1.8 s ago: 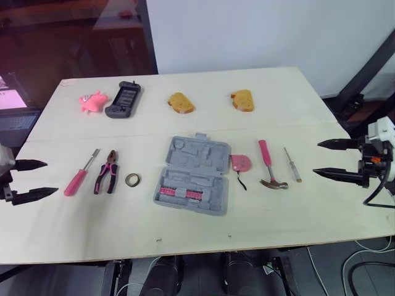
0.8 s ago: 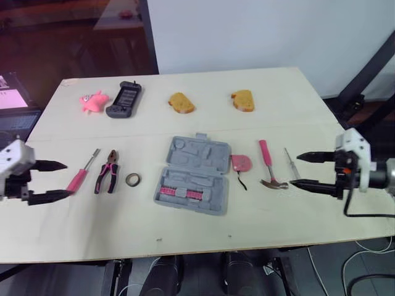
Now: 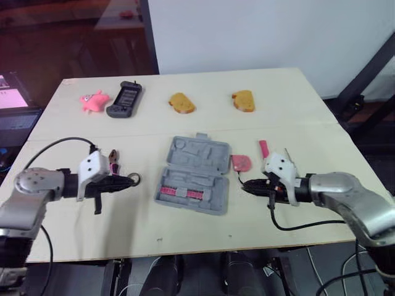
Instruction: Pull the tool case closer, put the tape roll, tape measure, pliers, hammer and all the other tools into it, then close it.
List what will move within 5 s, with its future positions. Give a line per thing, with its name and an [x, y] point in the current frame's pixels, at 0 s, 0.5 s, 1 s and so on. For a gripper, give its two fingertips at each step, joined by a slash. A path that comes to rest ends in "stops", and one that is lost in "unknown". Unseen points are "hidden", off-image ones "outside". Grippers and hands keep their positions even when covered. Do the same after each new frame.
grey plastic tool case: [194, 176] [194, 176] [194, 176] [196, 176] [197, 177] [198, 183] [197, 192] [194, 201] [193, 208] [192, 213] [192, 219]
left gripper: [135, 181]/[135, 183] [146, 171]/[146, 173] [159, 164]/[159, 166] [164, 166]/[164, 168] [170, 169]/[170, 170] [171, 177]/[171, 178] [168, 187]/[168, 189] [164, 197]/[164, 198] [162, 203]/[162, 204] [162, 208]/[162, 209] [161, 213]/[161, 214]
right gripper: [242, 184]/[241, 187] [234, 178]/[234, 180] [226, 176]/[226, 178] [225, 175]/[225, 177] [224, 174]/[224, 176] [224, 178]/[224, 179] [223, 186]/[223, 187] [221, 193]/[221, 195] [220, 199]/[220, 200] [221, 204]/[221, 206] [221, 210]/[221, 211]

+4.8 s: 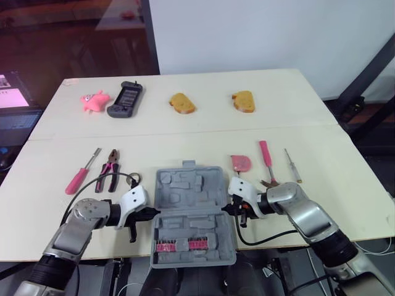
left gripper: [161, 211]/[161, 213] [160, 215]/[160, 216] [160, 218]/[160, 220] [149, 213]/[149, 215] [127, 199]/[131, 206] [69, 183]/[85, 206] [55, 184]/[73, 204] [90, 175]/[103, 197] [126, 166]/[133, 190] [137, 172]/[137, 188] [139, 175]/[139, 189]
right gripper: [221, 208]/[221, 210] [221, 212]/[221, 213] [221, 215]/[221, 216] [228, 211]/[228, 212] [245, 198]/[243, 207] [292, 181]/[283, 206] [299, 176]/[290, 201] [265, 169]/[263, 199] [231, 162]/[236, 198] [231, 166]/[233, 201] [233, 164]/[235, 198]

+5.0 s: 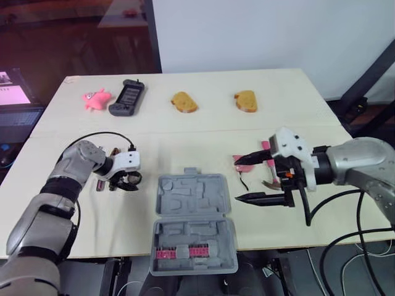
black tape roll: [133, 180] [137, 177] [150, 166] [163, 181] [165, 185] [165, 185] [164, 186] [167, 185] stops
left gripper: [139, 175]/[139, 189] [141, 177]/[141, 181] [152, 168]/[153, 173] [165, 181]/[165, 186] [168, 185]/[168, 190] [169, 185]/[169, 190] [166, 170]/[169, 185] [168, 175]/[171, 189] [169, 179]/[172, 189] [172, 179]/[174, 188] [144, 178]/[151, 190]
right gripper: [233, 164]/[235, 198] [235, 163]/[235, 197] [234, 163]/[235, 198] [234, 163]/[234, 197] [235, 163]/[234, 197] [235, 162]/[234, 196] [236, 162]/[234, 196] [235, 162]/[233, 196] [234, 162]/[233, 195] [234, 161]/[233, 194] [251, 161]/[247, 191]

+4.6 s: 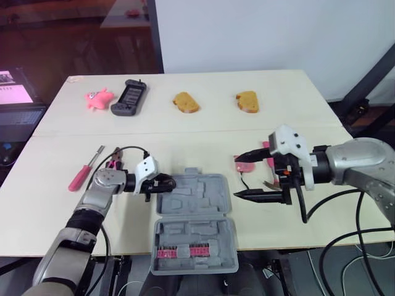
pink tape measure: [241, 163] [241, 163] [241, 163] [241, 163] [241, 163] [241, 163] [241, 163] [241, 163] [240, 164] [239, 164] [239, 178]
left gripper: [173, 179]/[175, 187] [136, 178]/[145, 190] [100, 176]/[114, 193] [83, 172]/[100, 193] [96, 163]/[108, 187] [108, 154]/[117, 182] [146, 152]/[149, 182] [152, 157]/[158, 188] [150, 158]/[157, 188] [148, 158]/[155, 188] [151, 161]/[159, 189]
right gripper: [234, 160]/[233, 194] [255, 161]/[251, 190] [277, 161]/[268, 185] [287, 162]/[276, 184] [282, 166]/[269, 188] [276, 169]/[262, 192] [262, 173]/[240, 183] [249, 168]/[231, 179] [246, 171]/[234, 178] [242, 174]/[237, 178] [243, 190]/[241, 192]

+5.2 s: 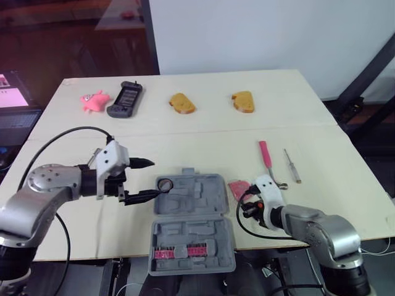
pink tape measure: [241, 191] [244, 215] [244, 222] [244, 223] [245, 223] [246, 223] [246, 223] [246, 224] [243, 204] [234, 183] [213, 182]
left gripper: [155, 163]/[162, 191] [160, 167]/[165, 197] [162, 178]/[163, 212] [162, 183]/[161, 219] [158, 191]/[157, 228] [156, 194]/[157, 232] [155, 193]/[157, 231] [154, 190]/[157, 227] [151, 190]/[156, 226] [147, 192]/[153, 226] [140, 195]/[149, 228]
right gripper: [246, 203]/[243, 205] [250, 229]/[248, 232] [248, 237]/[245, 239] [259, 243]/[249, 247] [272, 206]/[264, 230] [254, 204]/[259, 234] [239, 208]/[248, 238] [238, 211]/[244, 237] [236, 194]/[240, 217] [230, 175]/[232, 196] [209, 174]/[209, 194]

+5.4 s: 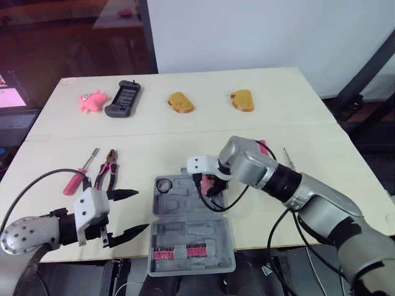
left gripper: [139, 192]/[149, 224] [144, 193]/[155, 224] [150, 194]/[161, 223] [155, 191]/[167, 219] [155, 192]/[166, 221] [154, 194]/[166, 223] [153, 194]/[164, 223] [147, 191]/[158, 219] [139, 188]/[150, 215] [88, 190]/[104, 211] [47, 195]/[67, 213]
right gripper: [208, 175]/[207, 195] [207, 174]/[207, 195] [207, 173]/[208, 195] [207, 168]/[203, 187] [207, 170]/[205, 187] [207, 172]/[206, 186] [209, 173]/[208, 185] [213, 170]/[213, 182] [219, 167]/[219, 178] [272, 161]/[262, 182] [317, 171]/[301, 187]

